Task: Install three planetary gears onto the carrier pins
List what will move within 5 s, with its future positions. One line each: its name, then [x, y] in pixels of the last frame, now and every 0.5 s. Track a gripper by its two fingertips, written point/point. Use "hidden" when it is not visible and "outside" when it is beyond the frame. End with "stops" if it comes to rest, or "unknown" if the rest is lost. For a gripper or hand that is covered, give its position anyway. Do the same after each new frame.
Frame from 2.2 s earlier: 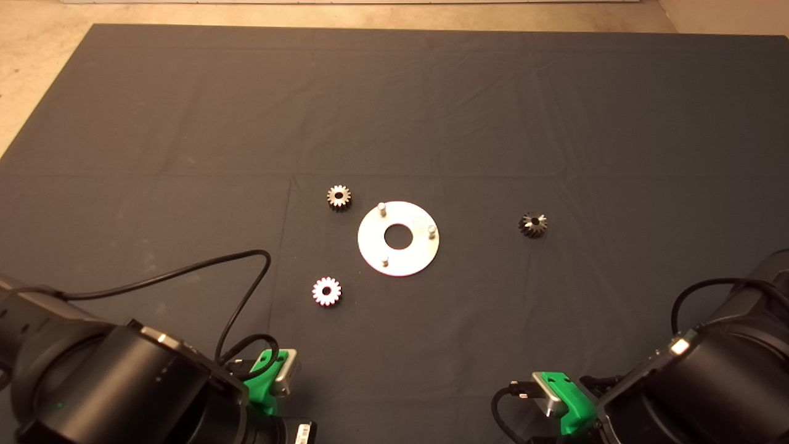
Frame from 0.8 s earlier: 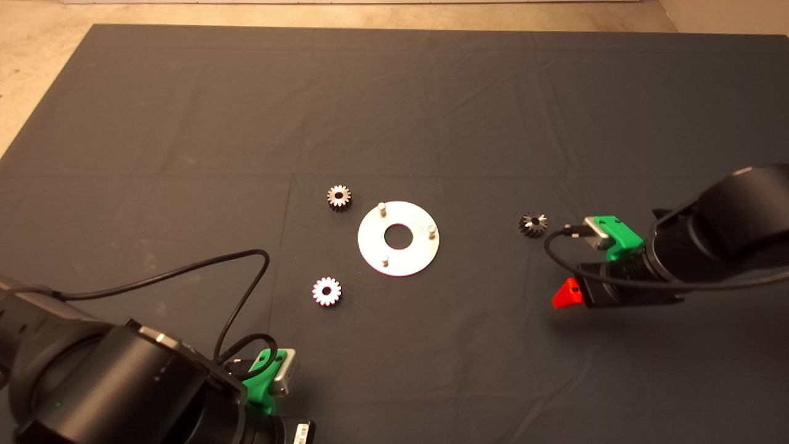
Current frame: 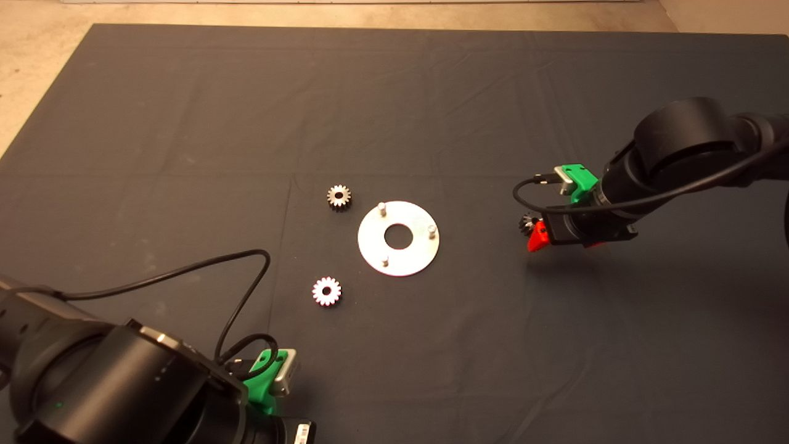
robot's right gripper: [533, 245]/[580, 241] [527, 237]/[573, 234] [530, 233]/[575, 230] [525, 238]/[569, 235] [517, 236]/[559, 232] [520, 232]/[558, 229] [525, 229]/[557, 227] [526, 229]/[553, 227] stops

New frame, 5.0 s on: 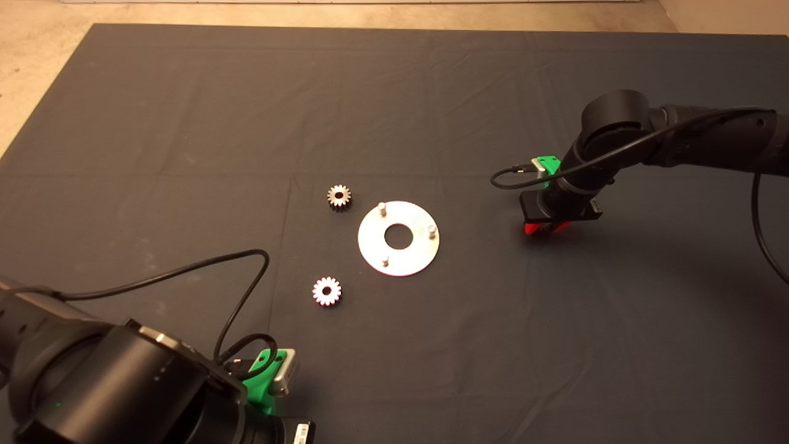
dark steel gear: [541, 224] [541, 224] [536, 232] [529, 217] [515, 213] [478, 226] [446, 228] hidden hidden hidden [436, 233]
robot's right gripper: [532, 228]/[549, 226] [532, 228]/[548, 227] [527, 237]/[542, 235] [523, 227]/[538, 224] [513, 217]/[528, 212] [475, 230]/[489, 223] [447, 238]/[461, 230] [428, 235]/[443, 228] stops

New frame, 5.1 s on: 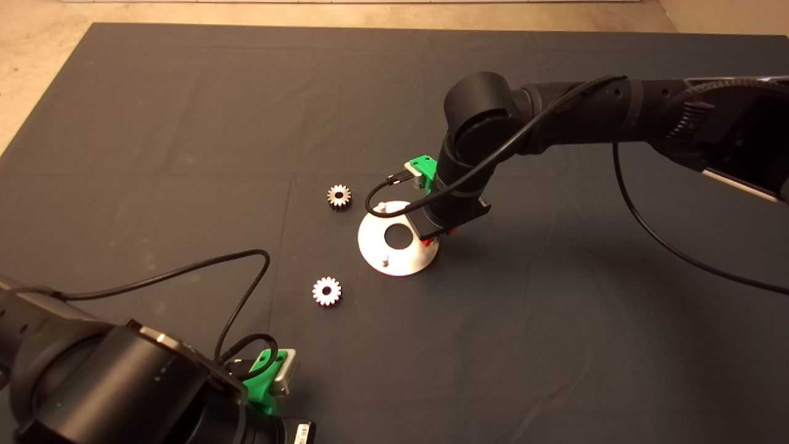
robot's right gripper: [428, 239]/[442, 233] [430, 237]/[443, 231] [430, 236]/[444, 230] [431, 235]/[445, 230] [432, 237]/[445, 232] [431, 239]/[444, 234] [431, 239]/[444, 234] [431, 239]/[444, 233] [430, 239]/[446, 233] [426, 241]/[448, 232] [432, 233]/[462, 221]

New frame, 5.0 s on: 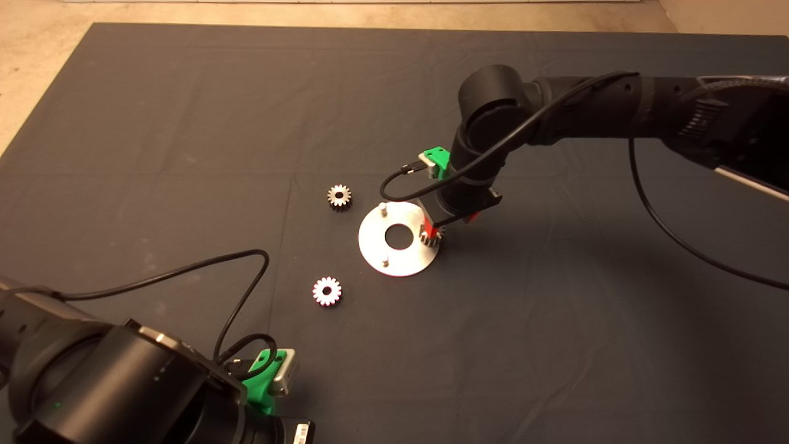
robot's left gripper: outside outside outside [301, 419]/[335, 433] [303, 318]/[331, 329] [304, 295]/[331, 305] [308, 282]/[334, 291] [311, 286]/[337, 296] [315, 291]/[341, 301] stops
robot's right gripper: [432, 233]/[462, 221] [521, 279]/[554, 266] [609, 336]/[649, 328] [634, 342]/[679, 338] [641, 348]/[686, 346] [642, 356]/[688, 353] [642, 365]/[687, 363] stops

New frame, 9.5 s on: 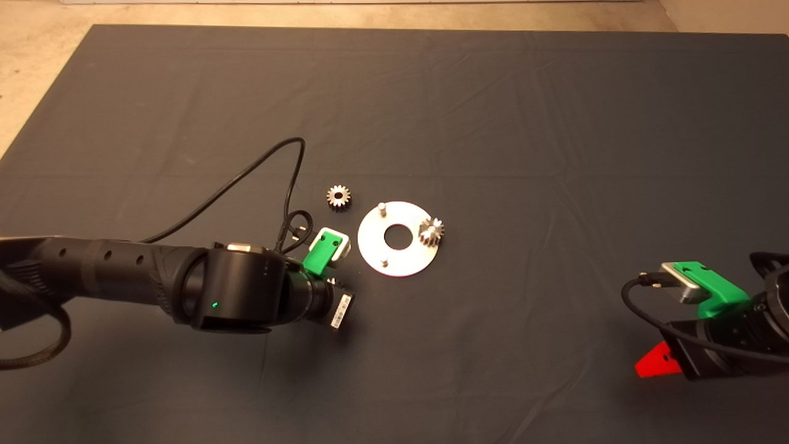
bright silver gear: [329, 292] [338, 277] [346, 261] hidden hidden hidden hidden hidden hidden hidden hidden
robot's left gripper: [326, 297]/[336, 301] [327, 270]/[338, 275] [348, 266]/[359, 272] [372, 262]/[383, 267] [373, 258]/[384, 264] [373, 261]/[384, 266] [373, 261]/[383, 266] [377, 258]/[387, 264] stops

